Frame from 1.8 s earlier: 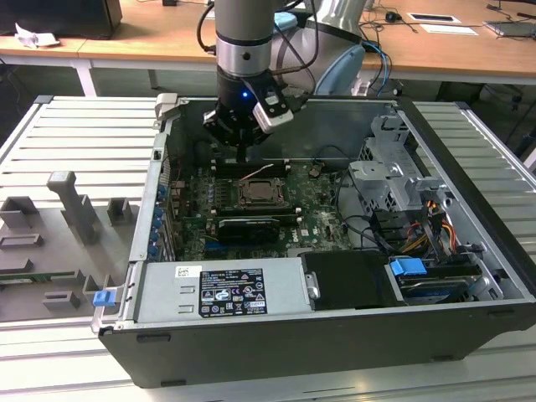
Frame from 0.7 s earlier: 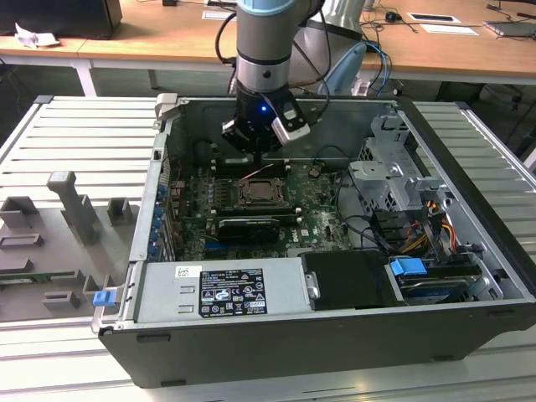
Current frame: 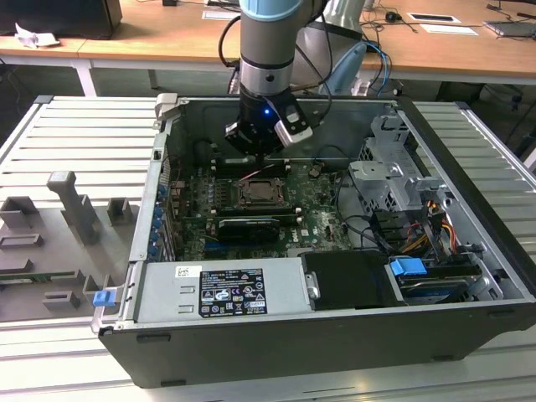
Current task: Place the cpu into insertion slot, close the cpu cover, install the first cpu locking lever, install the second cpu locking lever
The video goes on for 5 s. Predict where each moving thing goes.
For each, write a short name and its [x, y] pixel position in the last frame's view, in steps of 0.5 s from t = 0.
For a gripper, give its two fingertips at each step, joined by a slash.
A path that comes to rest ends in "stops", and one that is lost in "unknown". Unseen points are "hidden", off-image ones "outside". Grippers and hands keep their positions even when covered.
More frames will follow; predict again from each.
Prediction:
gripper: [258, 170]/[258, 170] [260, 172]/[259, 172] [260, 172]/[259, 172] [260, 173]/[259, 173] [260, 174]/[260, 174] [262, 175]/[261, 175] [264, 175]/[264, 175] stops

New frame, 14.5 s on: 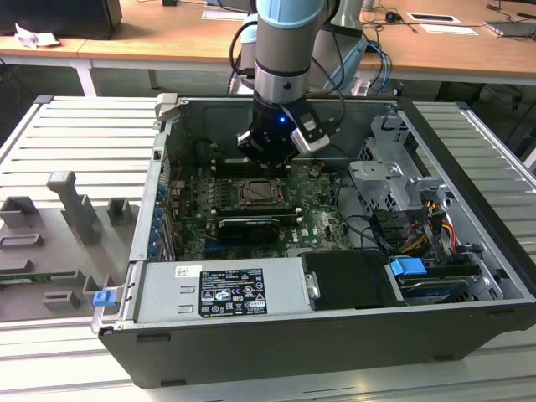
gripper: [270, 179]/[269, 179] [270, 179]/[269, 179] [270, 182]/[270, 182] [271, 179]/[270, 179] [271, 181]/[271, 181] [272, 185]/[271, 185] [272, 188]/[272, 188] [272, 188]/[272, 188] [273, 192]/[272, 192] [273, 194]/[272, 194] [269, 196]/[269, 196]

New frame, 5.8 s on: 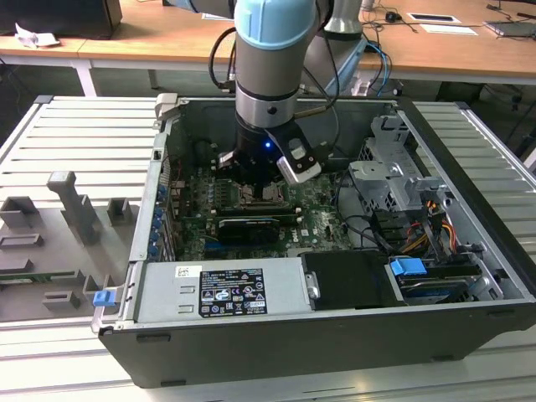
gripper: [258, 199]/[258, 199] [250, 201]/[250, 201] [249, 206]/[248, 206] [245, 206]/[245, 206] [244, 207]/[243, 207] stops

